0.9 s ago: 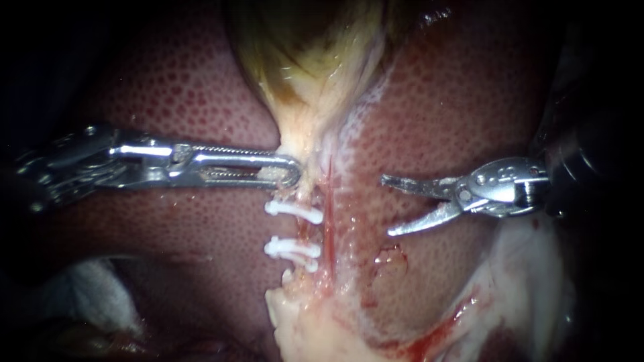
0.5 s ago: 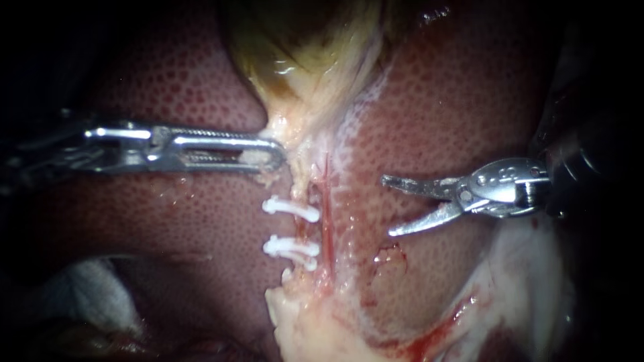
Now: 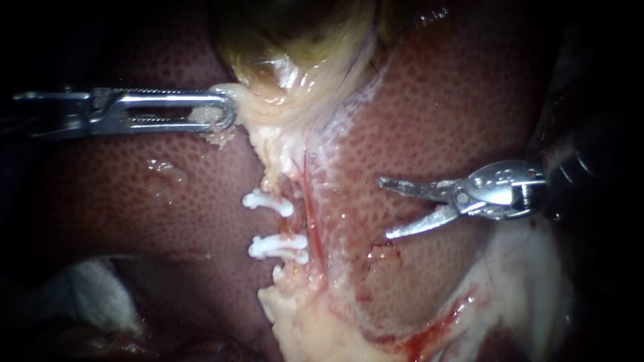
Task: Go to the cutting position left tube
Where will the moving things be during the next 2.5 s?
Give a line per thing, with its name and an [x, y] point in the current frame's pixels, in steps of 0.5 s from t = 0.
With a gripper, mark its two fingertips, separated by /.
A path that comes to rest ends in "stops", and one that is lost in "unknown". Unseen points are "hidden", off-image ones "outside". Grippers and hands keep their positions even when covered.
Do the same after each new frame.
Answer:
left gripper: [236, 108]/[233, 114] [236, 116]/[233, 122] [238, 118]/[235, 124] [240, 121]/[237, 127] stops
right gripper: [379, 182]/[386, 235] [315, 209]/[314, 258] [289, 207]/[286, 254] [264, 204]/[258, 250] [238, 202]/[230, 245] [235, 203]/[228, 246]

